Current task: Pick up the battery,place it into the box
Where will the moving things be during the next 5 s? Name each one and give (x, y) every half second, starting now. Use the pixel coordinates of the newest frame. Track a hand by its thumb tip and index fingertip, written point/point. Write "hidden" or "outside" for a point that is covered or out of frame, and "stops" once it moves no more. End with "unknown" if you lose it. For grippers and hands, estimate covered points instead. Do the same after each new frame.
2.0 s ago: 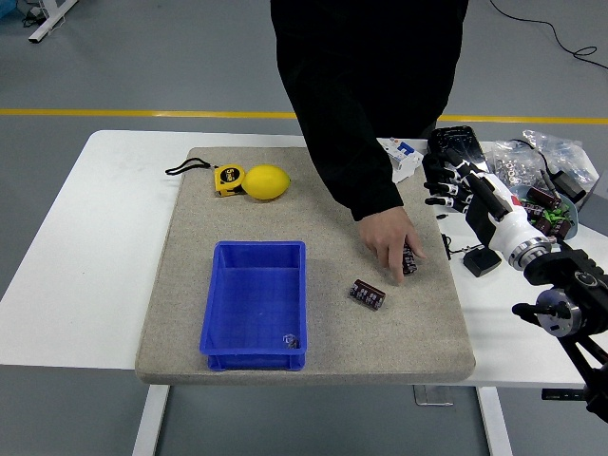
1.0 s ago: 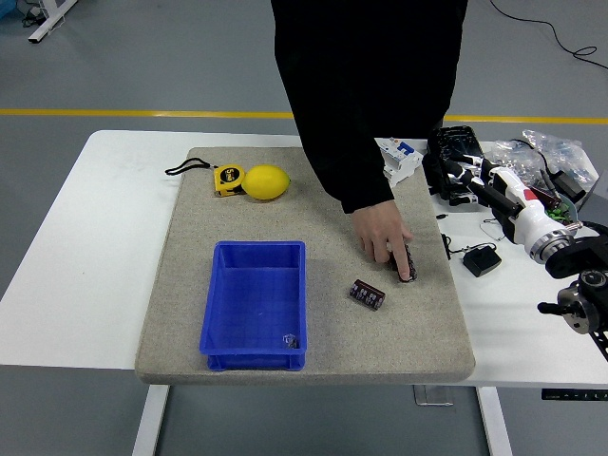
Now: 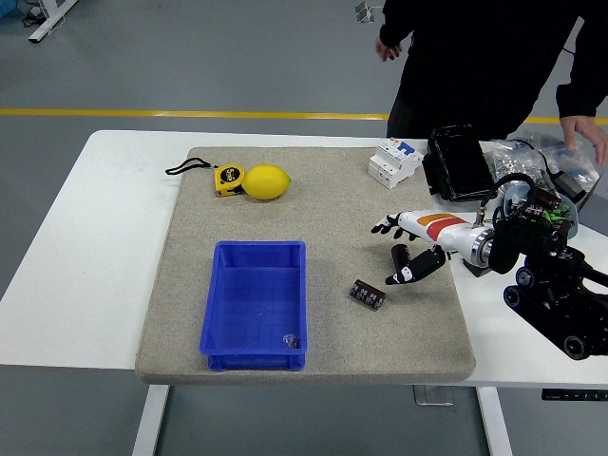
dark brown cylindrical battery: (403, 263) (403, 263) (403, 263) (403, 263) (404, 264) (378, 240) (302, 248) (277, 295) (273, 310) stops
white and black robot hand: (387, 281)/(372, 231) (396, 283)/(379, 234) (404, 282)/(389, 235) (404, 284)/(392, 242) (404, 286)/(398, 244) (378, 263)/(371, 219) (307, 269)/(286, 220) (295, 296)/(251, 239) (342, 268)/(295, 213) (383, 270)/(336, 229) (391, 297)/(342, 263)
human hand on the left: (398, 53)/(392, 59) (423, 62)/(420, 69) (438, 40)/(434, 47) (423, 59)/(417, 66) (430, 53)/(427, 59) (431, 52)/(426, 60) (435, 44)/(431, 51) (430, 56)/(424, 64) (415, 72)/(404, 82) (386, 94)/(375, 102) (354, 120)/(347, 124)
human hand on the right: (571, 149)/(599, 164) (539, 143)/(582, 168) (527, 140)/(577, 165) (527, 138)/(574, 165) (527, 138)/(574, 165) (527, 139)/(573, 166) (526, 142)/(571, 165) (525, 143)/(571, 166) (525, 143)/(571, 166) (525, 144)/(571, 166) (524, 142)/(569, 162)

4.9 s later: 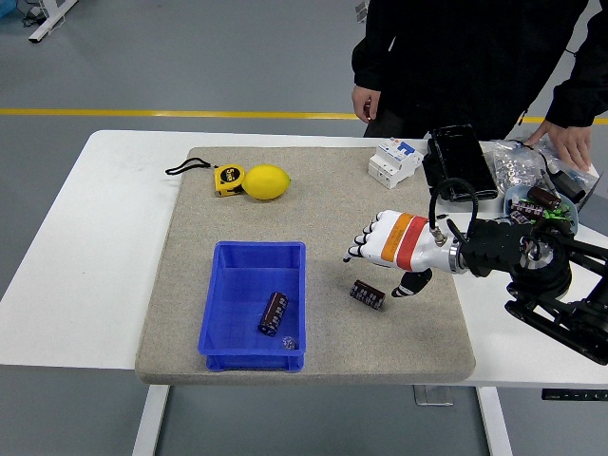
dark brown cylindrical battery: (368, 294) (368, 294) (368, 294) (369, 296) (369, 291) (347, 271) (278, 254) (237, 298) (226, 302) stops
white and black robot hand: (393, 294)/(344, 259) (382, 313)/(334, 278) (385, 310)/(343, 280) (385, 308)/(349, 282) (383, 302)/(351, 278) (360, 284)/(330, 258) (292, 267)/(262, 230) (268, 286)/(235, 224) (308, 227)/(304, 148) (409, 197)/(427, 151) (503, 180)/(483, 175)
human hand on the left: (372, 119)/(367, 123) (282, 125)/(268, 132) (284, 138)/(252, 142) (285, 142)/(246, 146) (286, 142)/(247, 146) (286, 142)/(247, 146) (286, 142)/(247, 146) (286, 142)/(248, 146) (283, 142)/(246, 146) (238, 135)/(223, 149) (259, 291)/(250, 311)
human hand on the right: (525, 144)/(571, 166) (518, 132)/(560, 144) (478, 129)/(501, 140) (469, 133)/(482, 143) (470, 134)/(483, 146) (467, 133)/(484, 146) (467, 133)/(484, 146) (467, 133)/(484, 147) (467, 133)/(484, 147) (447, 107)/(455, 112) (425, 82)/(422, 91)

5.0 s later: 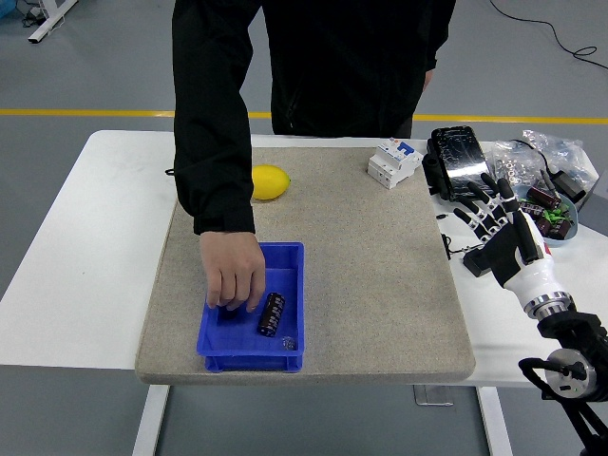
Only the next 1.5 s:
white and black robot hand: (503, 180)/(483, 175) (520, 186)/(489, 186) (522, 191)/(490, 193) (507, 190)/(478, 193)
human hand on the left: (259, 291)/(250, 311) (259, 297)/(252, 321) (273, 292)/(265, 339) (284, 294)/(273, 336)

